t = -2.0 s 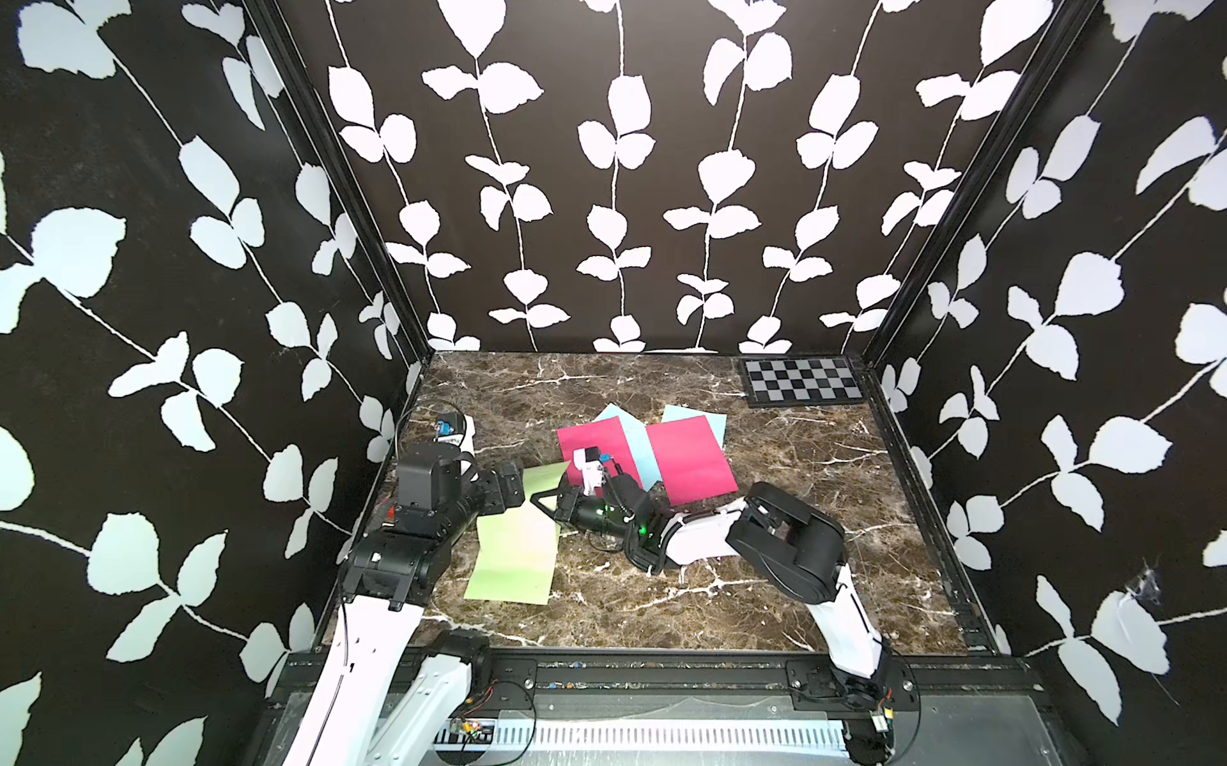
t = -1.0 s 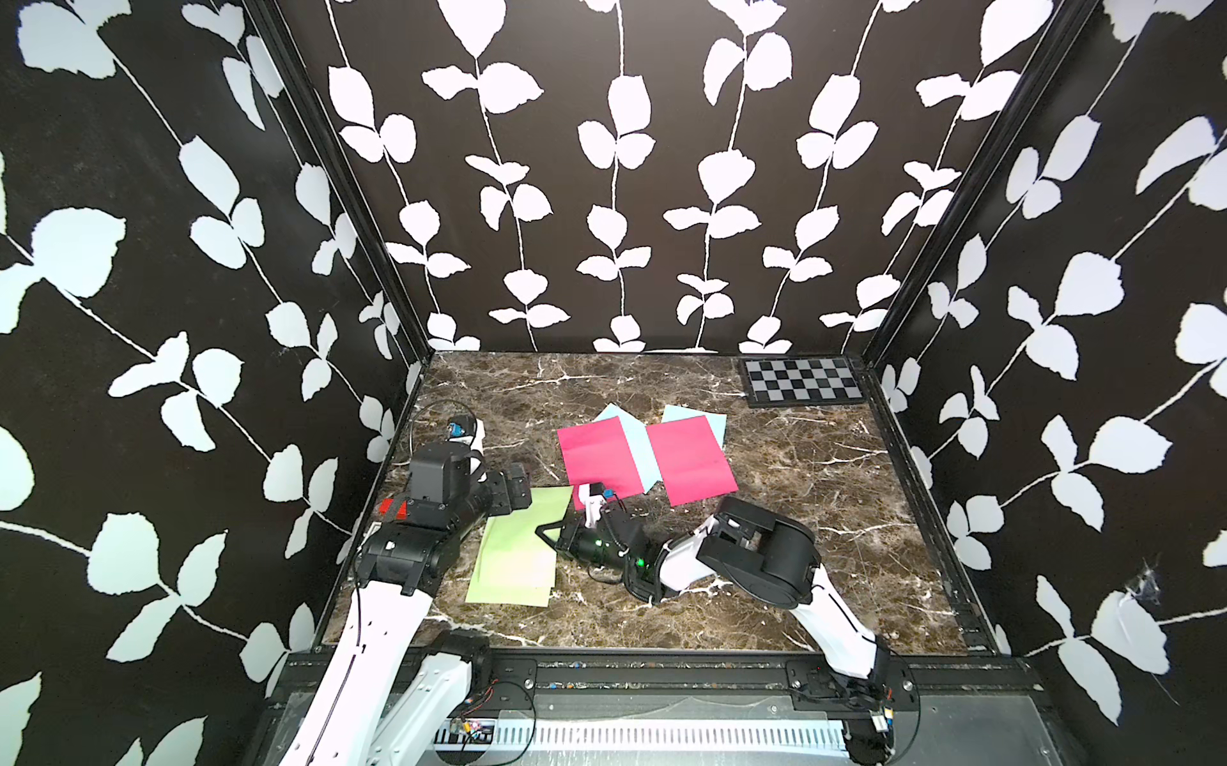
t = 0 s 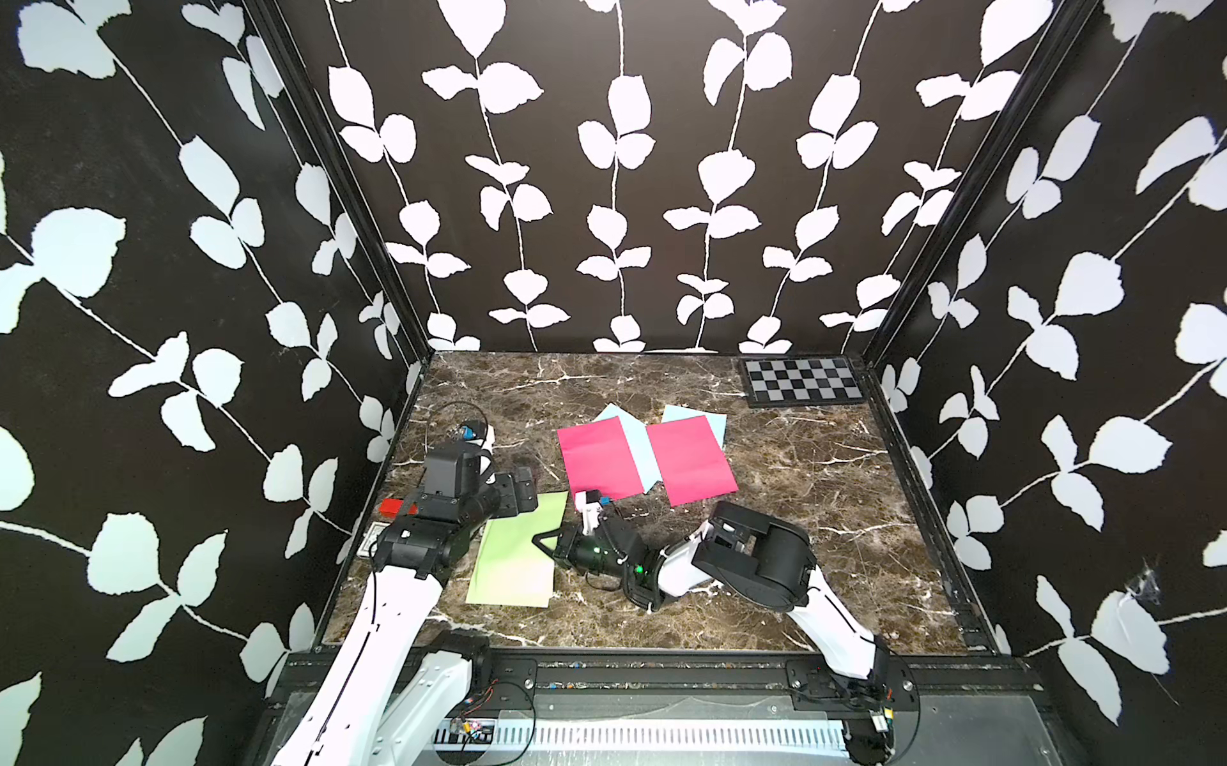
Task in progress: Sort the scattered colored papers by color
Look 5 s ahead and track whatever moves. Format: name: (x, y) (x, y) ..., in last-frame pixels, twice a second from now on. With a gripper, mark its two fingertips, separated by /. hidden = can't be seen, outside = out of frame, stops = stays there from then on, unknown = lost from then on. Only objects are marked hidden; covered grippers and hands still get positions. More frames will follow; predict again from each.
robot's left gripper: (483, 481)/(534, 475) (484, 484)/(535, 478) (486, 486)/(536, 480) (487, 488)/(537, 482) (488, 489)/(537, 482) (489, 486)/(538, 480) (516, 476)/(558, 468) (561, 467)/(581, 457) (567, 451)/(584, 442) (558, 447)/(578, 437) (556, 458)/(577, 448)
robot's right gripper: (533, 540)/(533, 541) (530, 545)/(531, 546) (529, 546)/(537, 554) (520, 548)/(533, 555) (528, 550)/(545, 558) (540, 547)/(559, 554) (601, 503)/(623, 510) (661, 447)/(684, 456) (629, 425)/(649, 433) (615, 443)/(632, 453) (605, 452)/(623, 462)

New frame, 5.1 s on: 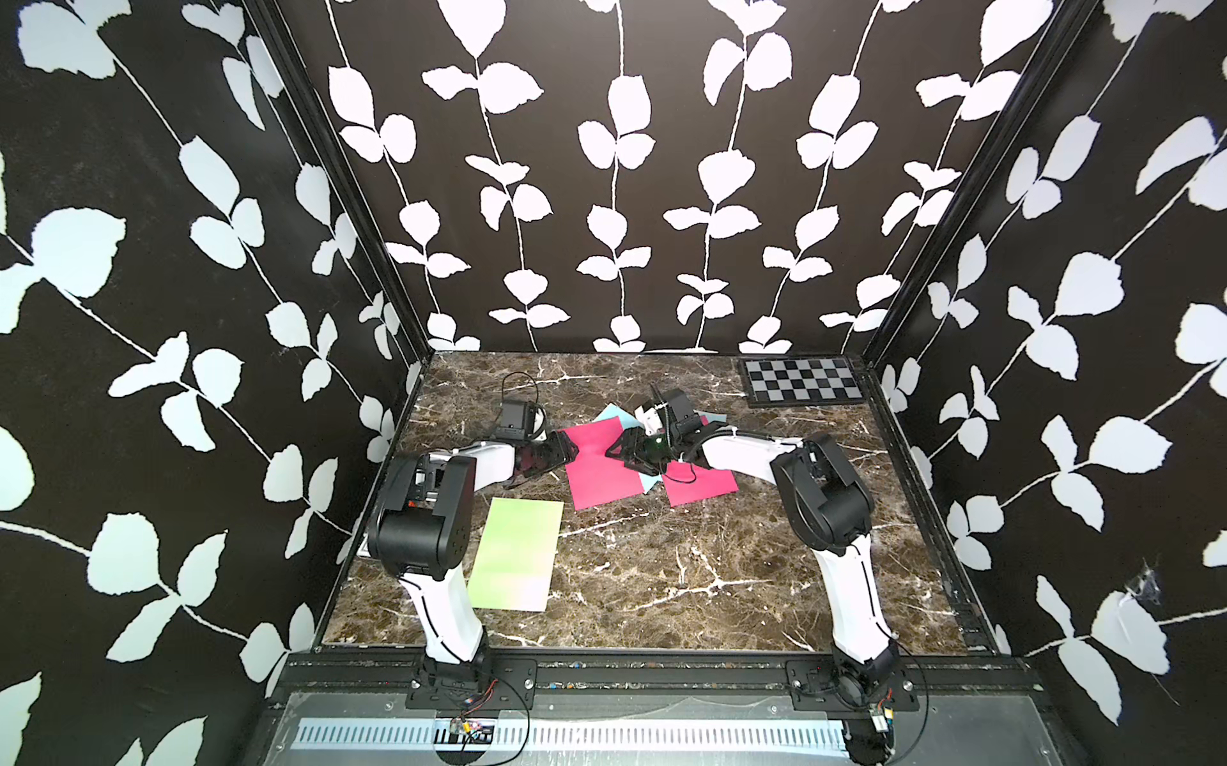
pink paper sheet: (600, 462) (600, 462) (600, 460) (601, 457) (604, 446) (609, 431) (624, 420) (637, 419) stops
robot's left gripper: (557, 460)/(578, 450) (563, 454)/(584, 444) (568, 451)/(588, 442) (573, 455)/(590, 447) (584, 445)/(585, 445) (591, 429)/(592, 429) (608, 408)/(608, 408) stops
robot's right gripper: (606, 453)/(623, 464) (607, 458)/(625, 468) (607, 458)/(624, 469) (606, 458)/(623, 468) (606, 458)/(622, 468) (626, 420)/(645, 428) (671, 429)/(684, 434) (665, 415)/(670, 416) (666, 413)/(667, 414) (662, 419)/(663, 419) (654, 431)/(655, 431)

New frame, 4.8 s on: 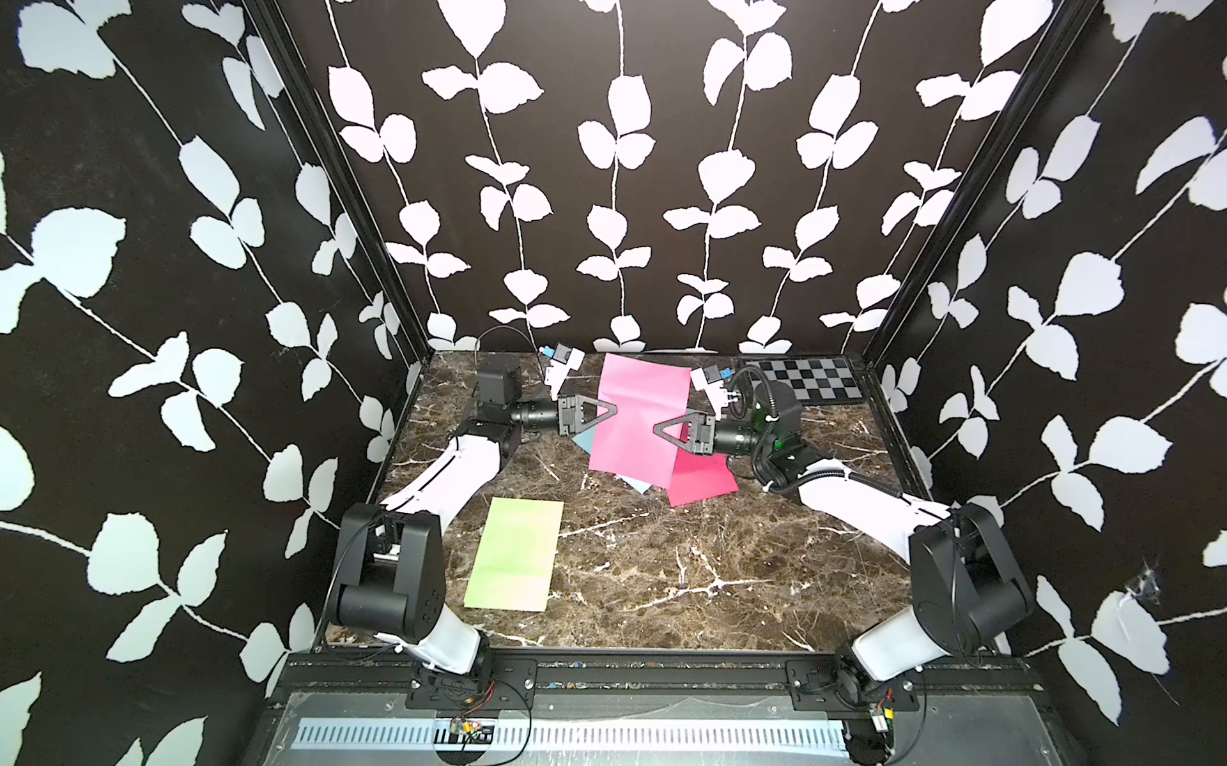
pink paper sheet: (640, 419) (640, 431) (628, 446) (609, 470) (601, 515) (615, 552) stops
robot's left gripper: (616, 410)/(616, 411) (612, 414)/(617, 415) (570, 422)/(584, 419) (526, 429)/(545, 423) (518, 429)/(539, 423) (520, 430)/(541, 424) (524, 432)/(544, 425) (528, 435)/(547, 427) (531, 435)/(549, 427) (595, 436)/(611, 430) (646, 436)/(656, 429)
robot's right gripper: (654, 429)/(655, 429) (655, 433)/(655, 433) (653, 432)/(654, 432) (616, 460)/(617, 461) (618, 524)/(619, 524) (632, 552)/(632, 553) (628, 559)/(629, 560) (624, 555)/(635, 560) (639, 546)/(667, 553) (701, 483)/(732, 492) (723, 462)/(750, 477)

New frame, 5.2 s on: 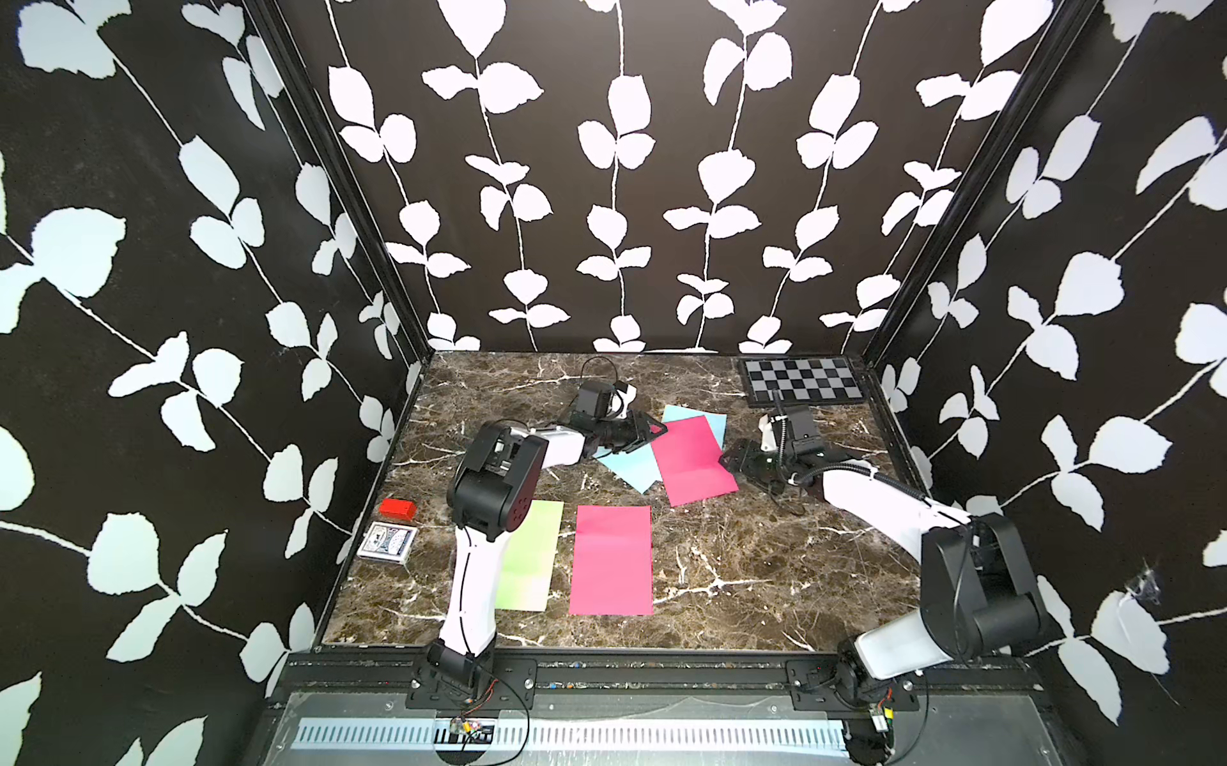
robot's right gripper: (720, 460)/(746, 475) (721, 444)/(746, 459) (718, 437)/(740, 453) (713, 435)/(731, 451) (710, 444)/(725, 459) (710, 446)/(724, 462) (709, 433)/(719, 449) (710, 452)/(721, 469) (710, 451)/(719, 467) (702, 452)/(711, 468) (702, 444)/(713, 455)

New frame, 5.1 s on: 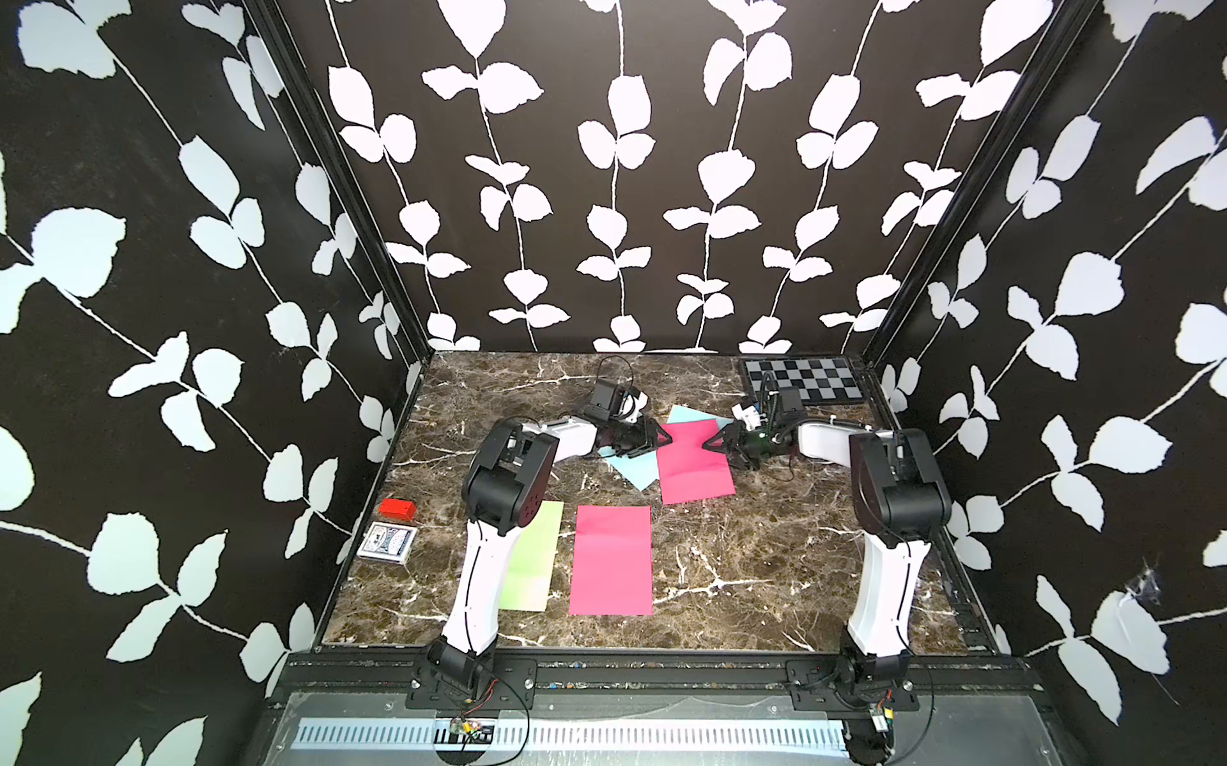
pink paper sheet: (692, 460) (697, 450) (703, 440) (698, 421) (698, 408) (692, 414) (688, 416) (687, 416) (687, 420) (688, 426) (675, 440)
robot's left gripper: (660, 447)/(672, 442) (661, 447)/(674, 442) (662, 425)/(677, 420) (654, 414)/(664, 410) (659, 407)/(665, 403) (664, 402)/(667, 398) (665, 403)/(667, 401) (666, 406)/(666, 406) (668, 410)/(668, 410) (668, 411)/(668, 411) (662, 403)/(665, 403)
robot's right gripper: (703, 446)/(713, 456) (708, 460)/(709, 461) (712, 432)/(712, 433) (713, 407)/(713, 408) (712, 399)/(712, 400) (708, 405)/(708, 405) (708, 412)/(709, 413) stops

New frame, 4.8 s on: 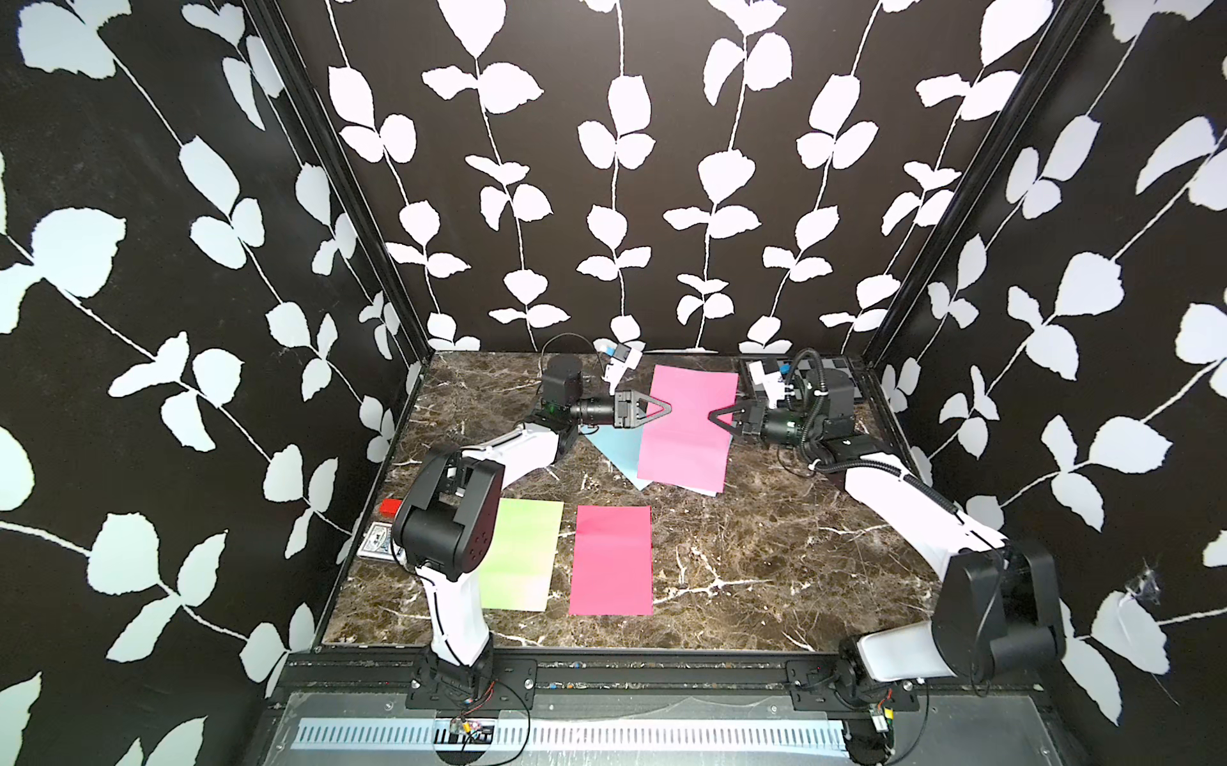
pink paper sheet: (688, 429) (656, 458) (623, 486) (612, 528) (610, 550) (610, 555) stops
robot's left gripper: (667, 408)/(669, 409) (630, 396)/(636, 394) (586, 381)/(600, 380) (574, 401)/(593, 400) (573, 405)/(593, 403) (575, 410)/(594, 408) (576, 412)/(595, 409) stops
robot's right gripper: (709, 416)/(710, 417) (706, 419)/(706, 420) (641, 473)/(642, 473) (626, 516)/(627, 517) (629, 535)/(630, 536) (629, 541)/(630, 542) (630, 543)/(631, 543) (631, 541)/(632, 542) (630, 542)/(631, 543) (634, 538)/(645, 547) (639, 540)/(652, 550)

